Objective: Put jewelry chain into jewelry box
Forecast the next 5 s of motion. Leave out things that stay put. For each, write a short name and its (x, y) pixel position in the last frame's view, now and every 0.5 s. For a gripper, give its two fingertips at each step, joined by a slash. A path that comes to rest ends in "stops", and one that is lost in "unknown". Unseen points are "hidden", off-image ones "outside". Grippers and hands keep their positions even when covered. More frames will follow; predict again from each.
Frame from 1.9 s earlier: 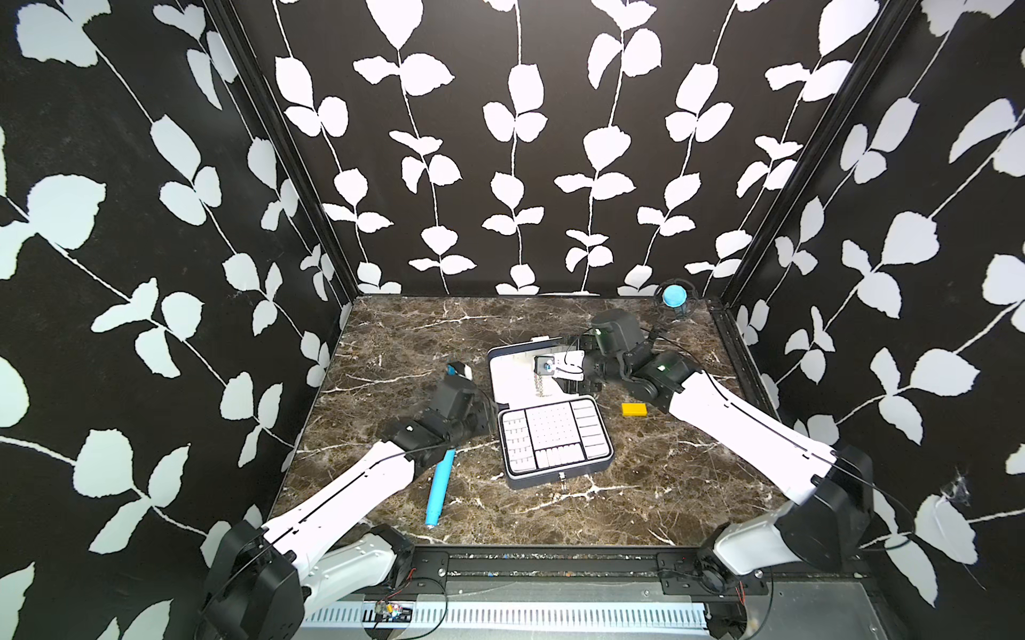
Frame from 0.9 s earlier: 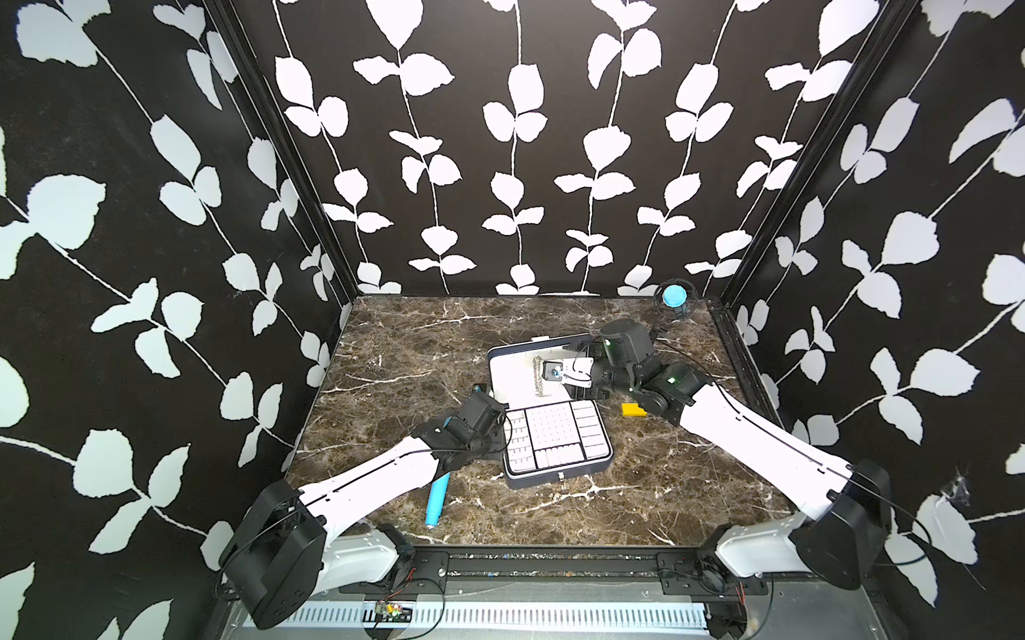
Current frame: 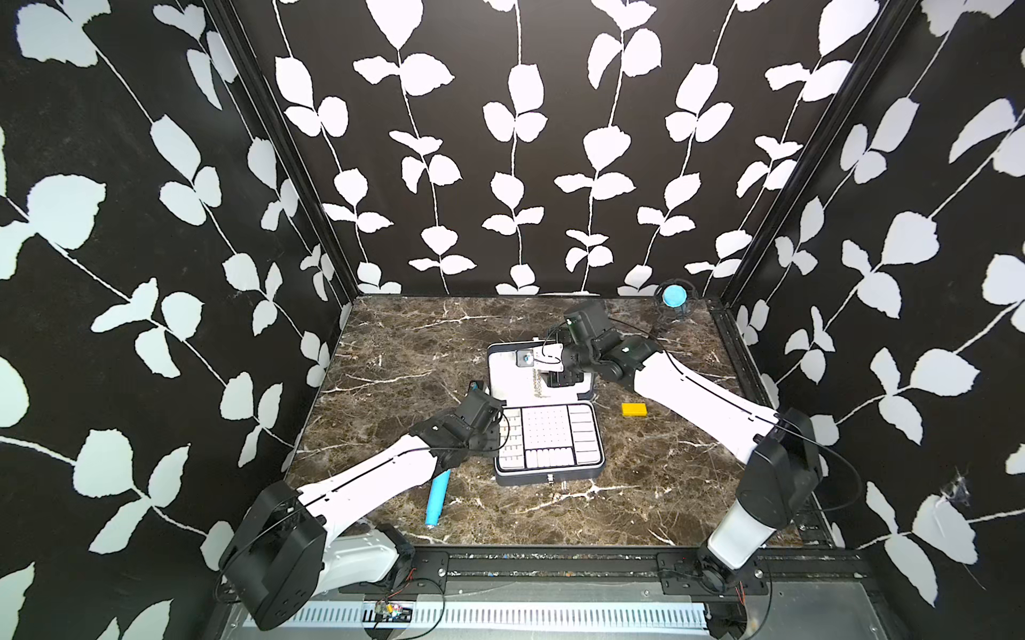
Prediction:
robot's right gripper: (542, 373)/(541, 340) (537, 364)/(539, 333) (535, 359)/(537, 334) (536, 357)/(537, 337) (536, 352)/(537, 338) (536, 356)/(538, 331) (544, 349)/(551, 316) (537, 360)/(543, 325) (535, 353)/(541, 325) (536, 353)/(541, 329) (538, 355)/(542, 336)

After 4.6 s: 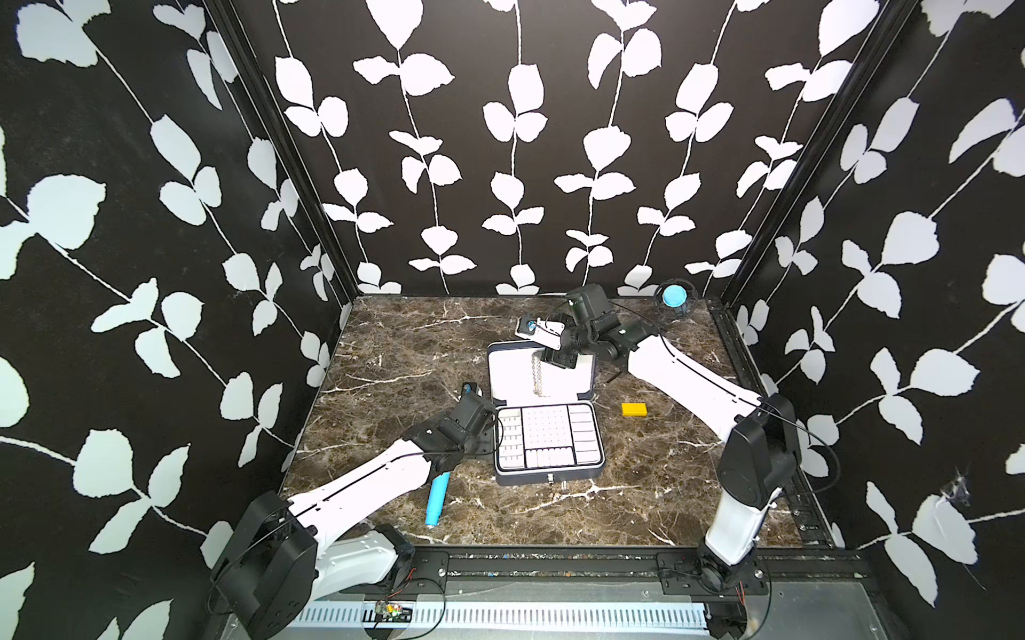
robot's left gripper: (472, 436)/(487, 437) (470, 439)/(485, 440) (469, 440)/(484, 441) (464, 423)/(485, 425) (510, 380)/(526, 382) (529, 376)/(542, 377) (530, 376)/(544, 377) (530, 379)/(544, 379) (534, 377)/(548, 378) stops
robot's right gripper: (536, 353)/(541, 330) (538, 354)/(542, 336) (538, 356)/(544, 332) (550, 350)/(573, 313) (573, 356)/(597, 371) (573, 378)/(585, 394) (569, 372)/(574, 385) (569, 375)/(571, 384) stops

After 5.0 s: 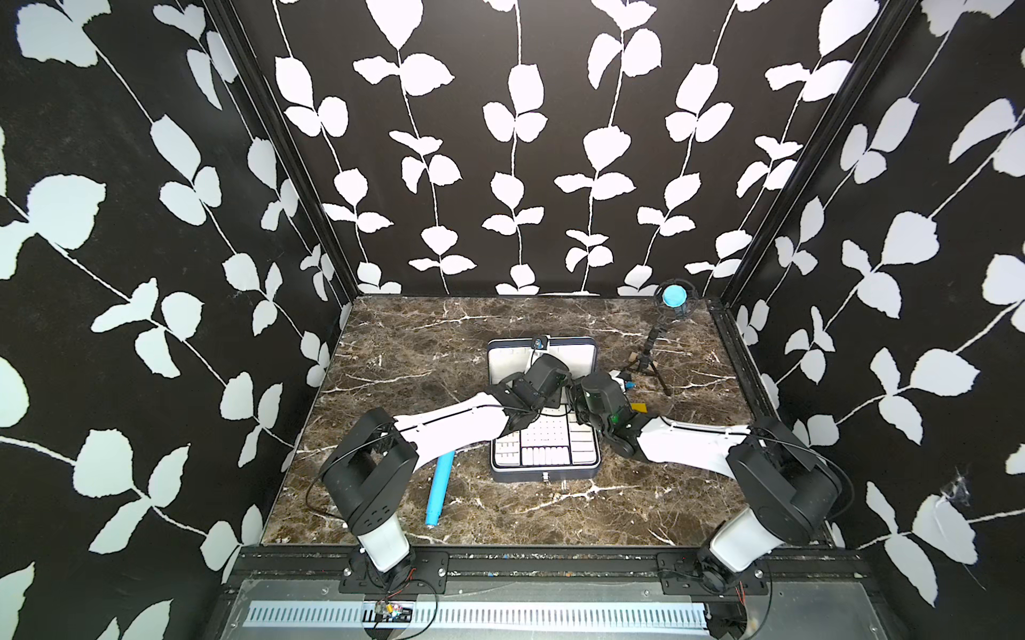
robot's left gripper: (539, 378)/(550, 379) (539, 376)/(549, 377) (544, 375)/(546, 375) (547, 364)/(548, 364) (553, 352)/(555, 353) (556, 347)/(557, 348) (557, 347)/(559, 347) (552, 361)/(554, 362) (541, 371)/(560, 374) (540, 382)/(558, 382) (538, 375)/(557, 374)

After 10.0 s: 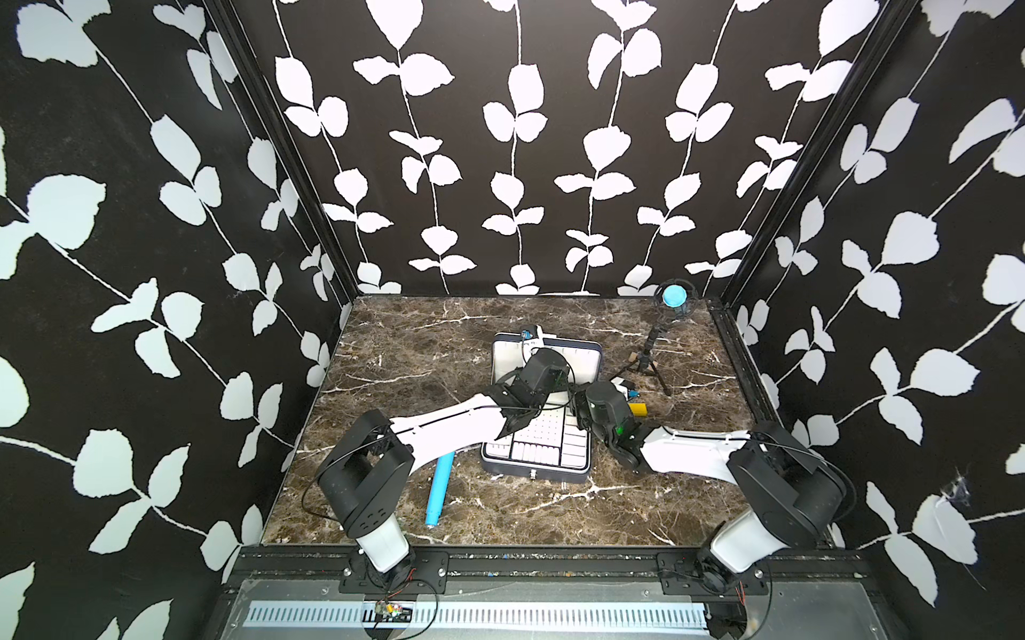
robot's left gripper: (550, 360)/(552, 359) (543, 366)/(560, 363) (530, 376)/(564, 373) (513, 363)/(552, 363) (443, 385)/(482, 374) (401, 378)/(445, 368) (392, 381)/(434, 380) (425, 387)/(463, 373) (471, 405)/(503, 394) stops
robot's right gripper: (568, 385)/(568, 386) (568, 385)/(568, 386) (567, 383)/(568, 390) (564, 379)/(571, 403) (588, 395)/(620, 393) (641, 377)/(687, 380) (656, 381)/(701, 381) (596, 336)/(637, 317) (547, 362)/(566, 326) (541, 355)/(555, 326) (542, 350)/(552, 329)

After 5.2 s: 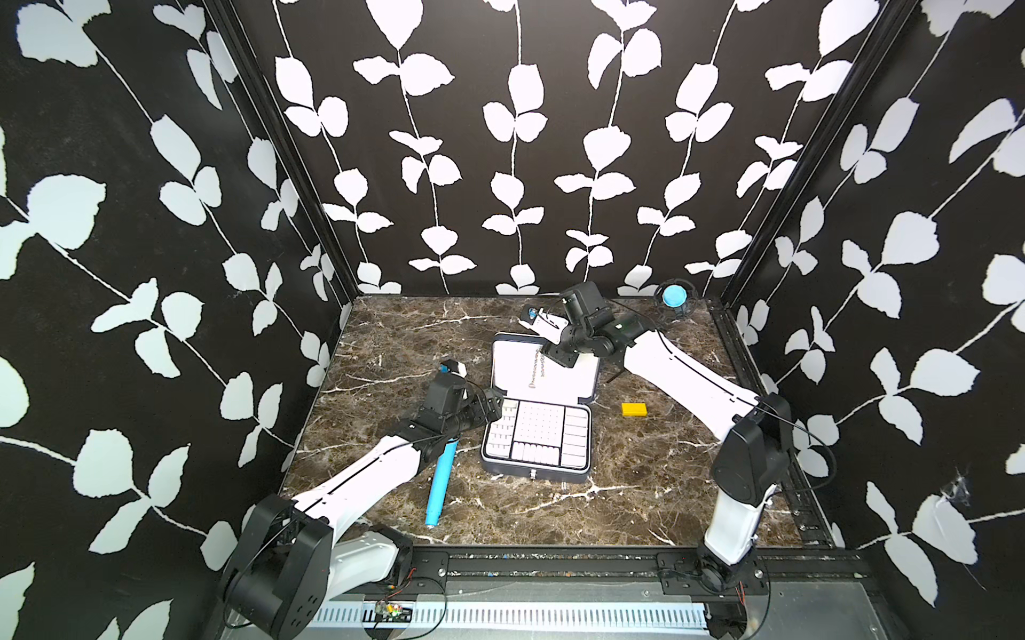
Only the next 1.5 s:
robot's left gripper: (473, 409)/(503, 399) (461, 408)/(496, 398) (398, 382)/(442, 370) (402, 380)/(441, 385)
robot's right gripper: (542, 350)/(551, 331) (548, 356)/(573, 324) (635, 369)/(679, 363) (662, 393)/(703, 392)

